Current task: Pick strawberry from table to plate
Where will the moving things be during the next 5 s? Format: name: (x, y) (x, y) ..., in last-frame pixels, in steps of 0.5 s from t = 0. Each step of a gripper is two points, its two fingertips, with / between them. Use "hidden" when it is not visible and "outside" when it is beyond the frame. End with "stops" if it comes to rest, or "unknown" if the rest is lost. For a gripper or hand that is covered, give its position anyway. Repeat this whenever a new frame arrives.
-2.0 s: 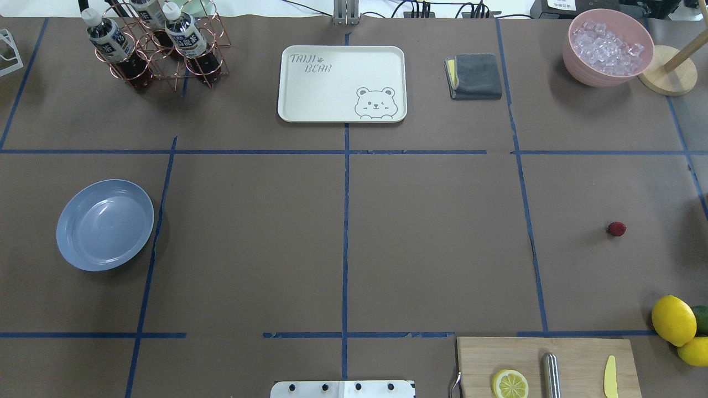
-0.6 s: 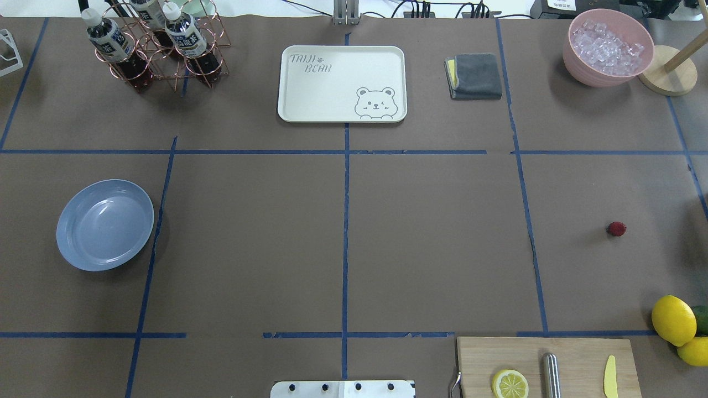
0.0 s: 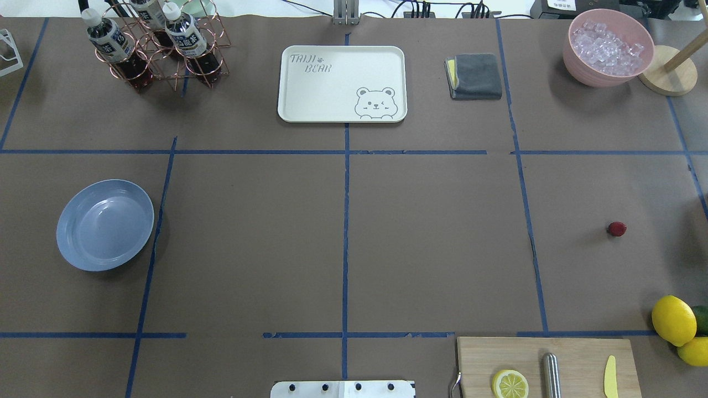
blue plate: (105, 224) (105, 224) (105, 224) (105, 224) (105, 224) (112, 228) (177, 209) (251, 186) (301, 191) (333, 218) (339, 224)
robot's left gripper: outside outside (36, 208)/(63, 212) (57, 225)/(78, 226) (55, 229)/(76, 229) (67, 228)/(75, 228) (100, 220)/(101, 220) (187, 169)/(189, 170) (268, 183)/(270, 183) (292, 208)/(294, 208) (296, 214)/(297, 214)

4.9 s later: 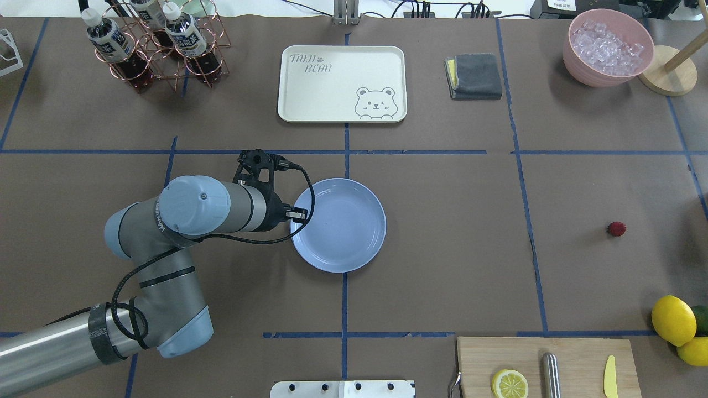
robot's left gripper: (295, 213)/(297, 214) (296, 213)/(298, 214) (299, 215)/(301, 215) (290, 214)/(310, 218) (218, 145)/(256, 160) (35, 63)/(77, 85) outside outside stops
robot's right gripper: outside outside outside outside outside outside outside (671, 143)/(704, 135) (622, 176)/(657, 167) (600, 215)/(636, 206) (597, 231)/(632, 222)

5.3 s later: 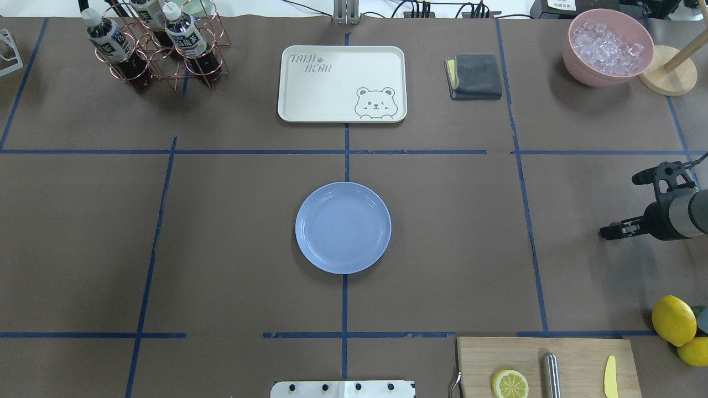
red strawberry: (616, 229) hidden hidden (491, 206) hidden hidden hidden (346, 223) stops
robot's right gripper: (600, 233)/(631, 225) (603, 230)/(617, 226) (551, 212)/(565, 210) (420, 211)/(435, 211) (338, 226)/(353, 227) (334, 227)/(348, 228) (333, 225)/(353, 226) (328, 203)/(370, 205) (423, 140)/(467, 137) (608, 124)/(648, 109) outside

